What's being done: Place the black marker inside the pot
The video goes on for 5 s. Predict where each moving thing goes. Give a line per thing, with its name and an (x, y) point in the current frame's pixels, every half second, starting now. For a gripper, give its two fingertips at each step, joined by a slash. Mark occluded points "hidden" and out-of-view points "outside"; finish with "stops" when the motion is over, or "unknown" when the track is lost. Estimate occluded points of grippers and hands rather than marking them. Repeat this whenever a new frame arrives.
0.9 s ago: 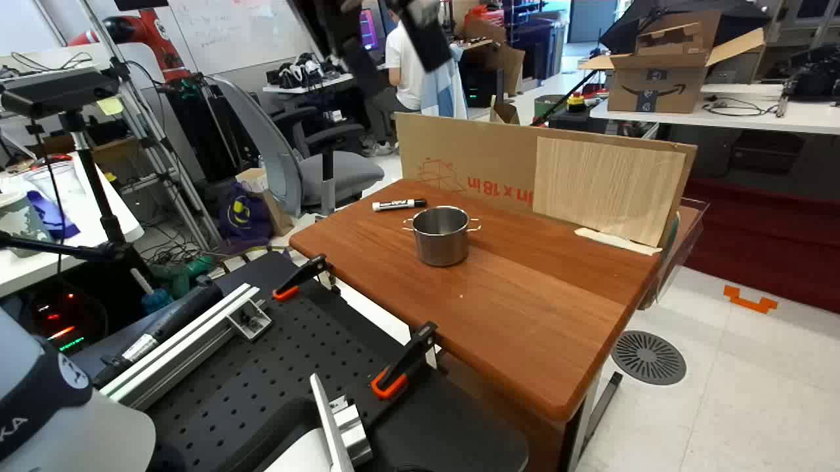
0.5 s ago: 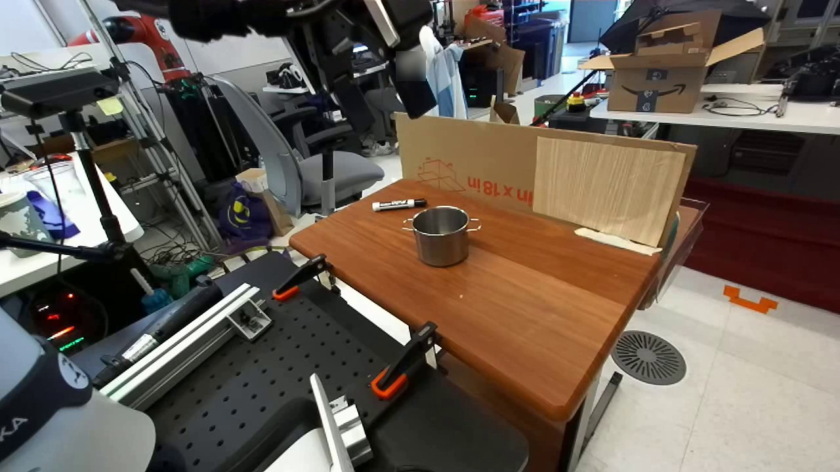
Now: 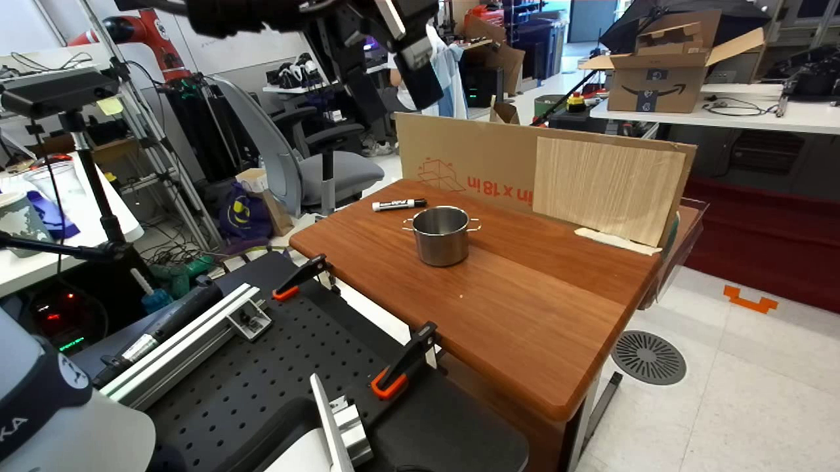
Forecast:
black and white marker: (399, 205) (399, 205) (399, 205) (399, 205) (399, 205) (399, 205) (401, 201) (404, 198) (409, 189) (424, 165) (431, 156)
gripper: (432, 103)/(382, 119) (425, 152)/(397, 148) (418, 187)/(407, 167) (422, 195)/(417, 171) (424, 194)/(421, 171) (414, 204)/(412, 182) (416, 212)/(415, 196) (417, 205)/(416, 199) (426, 190)/(424, 186) (439, 162)/(436, 159) (455, 137)/(451, 137)

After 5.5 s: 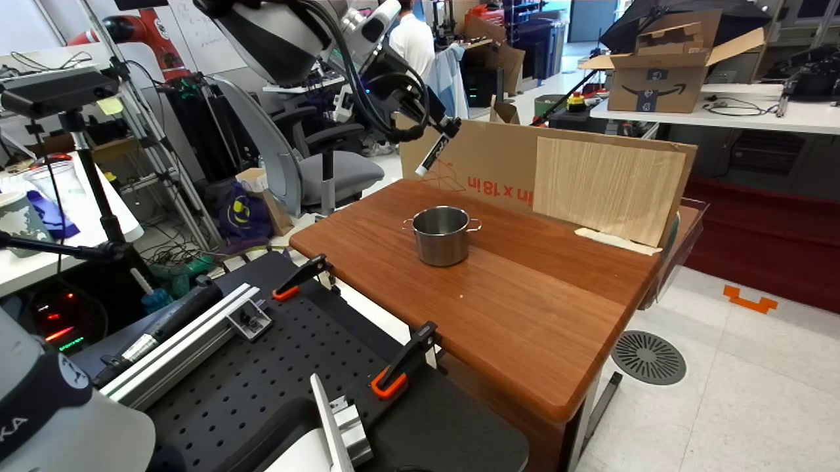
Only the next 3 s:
black and white marker: (437, 148) (439, 163) (441, 178) (444, 190) (447, 202) (450, 212) (450, 222)
gripper: (455, 131)/(452, 132) (448, 149)/(445, 149) (462, 163)/(459, 162) (460, 174)/(457, 173) (467, 184)/(464, 184) (469, 198)/(466, 197) (470, 203)/(464, 200)

